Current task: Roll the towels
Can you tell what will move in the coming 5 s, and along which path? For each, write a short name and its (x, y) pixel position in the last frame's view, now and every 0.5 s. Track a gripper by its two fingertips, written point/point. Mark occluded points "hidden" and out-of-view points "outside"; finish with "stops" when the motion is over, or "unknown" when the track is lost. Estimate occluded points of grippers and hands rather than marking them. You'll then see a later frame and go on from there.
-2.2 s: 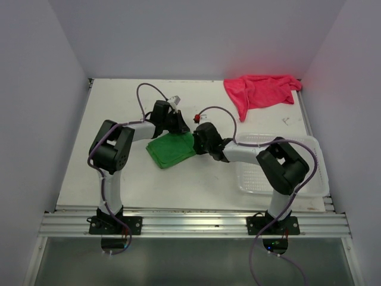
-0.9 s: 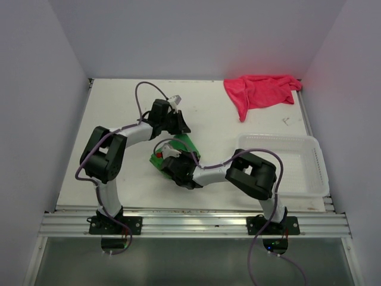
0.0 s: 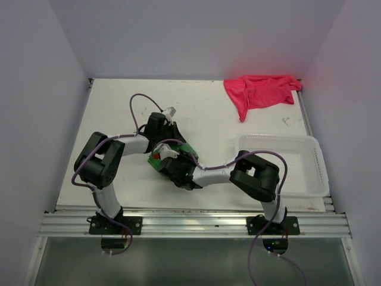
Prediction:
robot's left gripper: (184, 141)/(185, 141) (184, 141)/(185, 141) (184, 142)/(184, 142) (183, 142)/(183, 142) (182, 141)/(182, 141) (180, 129)/(181, 129) (180, 133)/(180, 133) (186, 143)/(186, 143) (184, 147)/(184, 147) stops
robot's right gripper: (188, 157)/(192, 152) (191, 150)/(199, 146) (191, 148)/(199, 146) (188, 155)/(196, 153) (190, 154)/(191, 154) (192, 156)/(193, 155) (192, 160)/(193, 158) (190, 159)/(191, 158) (189, 159)/(191, 158) (189, 158)/(193, 155) (190, 152)/(198, 150)

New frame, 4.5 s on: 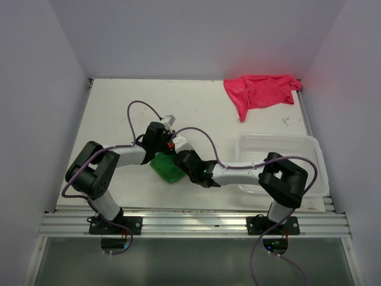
robot's left gripper: (183, 149)/(183, 149) (182, 149)/(182, 149) (182, 150)/(182, 150) (181, 149)/(181, 149) (181, 137)/(181, 137) (182, 138)/(182, 138) (184, 147)/(184, 147) (182, 152)/(182, 152) stops
robot's right gripper: (189, 158)/(192, 155) (190, 152)/(198, 150) (187, 161)/(196, 159) (189, 161)/(189, 161) (196, 159)/(196, 159) (195, 160)/(196, 160) (189, 163)/(189, 163) (187, 165)/(190, 162) (183, 163)/(193, 157) (189, 159)/(198, 157) (185, 163)/(190, 162)

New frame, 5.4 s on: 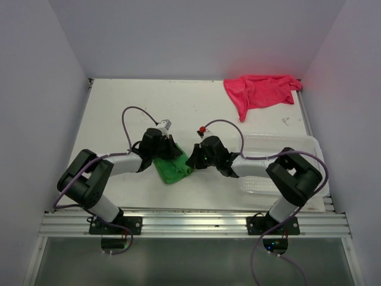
green towel: (173, 165) (182, 163) stops
robot's left gripper: (181, 152)/(181, 152) (179, 144)/(179, 144) (176, 146)/(177, 146) (174, 140)/(175, 140) (178, 152)/(178, 152) (177, 153)/(177, 153) (176, 153)/(176, 153) (174, 155)/(174, 155) (174, 155)/(174, 155) (174, 145)/(174, 145) (175, 149)/(175, 149)
robot's right gripper: (187, 163)/(187, 163) (195, 159)/(196, 159) (188, 169)/(188, 168) (185, 171)/(185, 171) (184, 171)/(184, 171) (185, 168)/(191, 163) (186, 161)/(197, 157) (183, 172)/(194, 170) (186, 172)/(187, 171) stops

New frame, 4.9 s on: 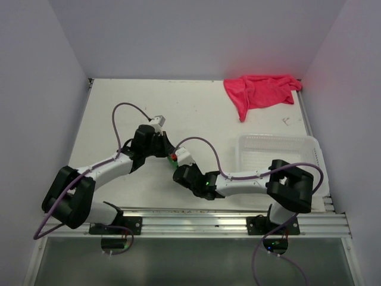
green towel: (182, 166) (183, 166) (183, 166) (183, 166) (182, 167) (184, 167) (203, 148) (246, 138) (249, 161) (250, 165) (250, 166)
robot's left gripper: (175, 149)/(175, 149) (175, 150)/(176, 150) (175, 151)/(175, 151) (174, 153)/(174, 153) (170, 151)/(172, 151) (158, 132)/(168, 131) (146, 119)/(161, 119) (145, 128)/(160, 129) (145, 126)/(161, 128) (147, 127)/(163, 130) (149, 128)/(165, 131)
robot's right gripper: (188, 172)/(190, 171) (182, 174)/(195, 166) (176, 169)/(192, 161) (175, 172)/(190, 164) (178, 172)/(186, 167) (182, 172)/(189, 168) (194, 146)/(202, 143) (242, 141)/(251, 141) (245, 162)/(254, 163) (244, 166)/(253, 167) (243, 167)/(255, 169)

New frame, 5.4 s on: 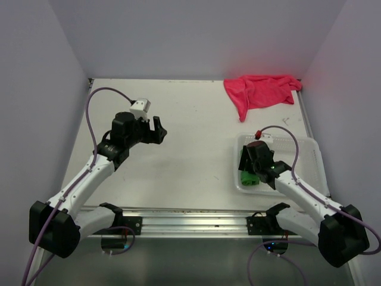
red towel: (260, 92) (260, 92) (260, 92) (260, 92) (260, 92) (259, 92) (239, 103) (219, 113) (201, 121) (196, 123) (196, 123)
robot's left gripper: (149, 128)/(166, 131) (150, 129)/(167, 132) (152, 130)/(170, 134) (153, 132)/(171, 136) (154, 134)/(172, 138) (154, 134)/(172, 138) (149, 128)/(167, 132) (126, 121)/(148, 121) (126, 121)/(148, 121) (130, 124)/(151, 123) (142, 135)/(158, 133)
robot's right gripper: (242, 164)/(258, 166) (244, 148)/(260, 151) (235, 105)/(243, 107) (242, 100)/(248, 103) (240, 111)/(246, 113) (237, 113)/(237, 113) (189, 116)/(189, 116) (162, 132)/(162, 132) (132, 137)/(140, 136) (160, 120)/(164, 120) (193, 100)/(197, 101)

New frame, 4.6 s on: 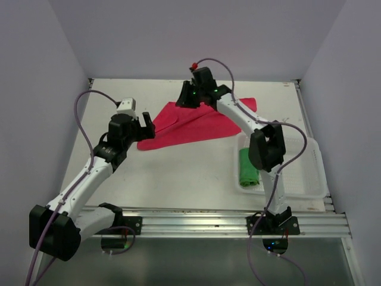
red towel: (196, 123) (196, 123) (196, 123) (196, 123) (196, 123) (196, 123) (196, 123) (196, 123) (194, 124) (181, 131) (167, 140)
robot's left gripper: (133, 128)/(154, 126) (148, 122)/(163, 121) (169, 111)/(180, 113) (173, 119)/(183, 120) (173, 116)/(182, 118) (173, 113)/(182, 114) (174, 116)/(180, 117) (175, 117)/(177, 118) (169, 119)/(169, 119) (134, 113)/(134, 113) (117, 125)/(117, 125)
robot's right gripper: (176, 105)/(180, 106) (197, 107)/(200, 107) (216, 107)/(219, 108) (219, 111)/(222, 111) (220, 110)/(223, 111) (221, 110)/(224, 110) (222, 109)/(225, 110) (223, 110)/(226, 111) (223, 110)/(226, 111) (222, 106)/(225, 107) (212, 108)/(218, 109)

